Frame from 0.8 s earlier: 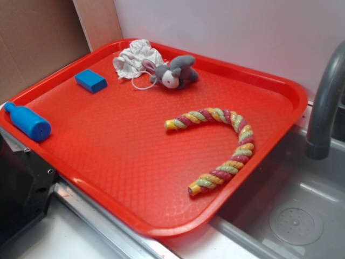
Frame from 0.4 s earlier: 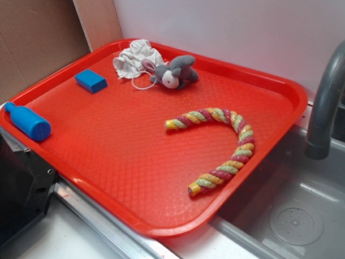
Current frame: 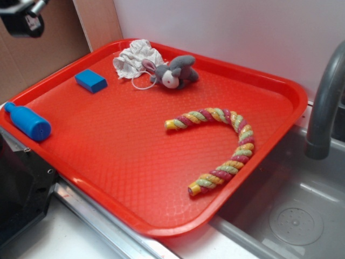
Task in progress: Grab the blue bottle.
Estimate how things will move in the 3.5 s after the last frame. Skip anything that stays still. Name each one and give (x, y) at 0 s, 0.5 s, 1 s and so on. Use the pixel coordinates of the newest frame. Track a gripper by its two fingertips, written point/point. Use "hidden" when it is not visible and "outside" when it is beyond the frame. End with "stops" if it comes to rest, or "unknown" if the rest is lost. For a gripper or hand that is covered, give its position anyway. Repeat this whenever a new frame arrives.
blue plastic bottle: (29, 122) (29, 122) (29, 122) (29, 122) (43, 115) (50, 111) (50, 114) (64, 45)
robot's right gripper: outside/(24, 25) outside/(37, 78) (2, 116)/(42, 100) (1, 115)/(41, 99) (22, 120)/(61, 108) (39, 122)/(77, 113) (46, 121)/(75, 115) (65, 55)/(93, 53)

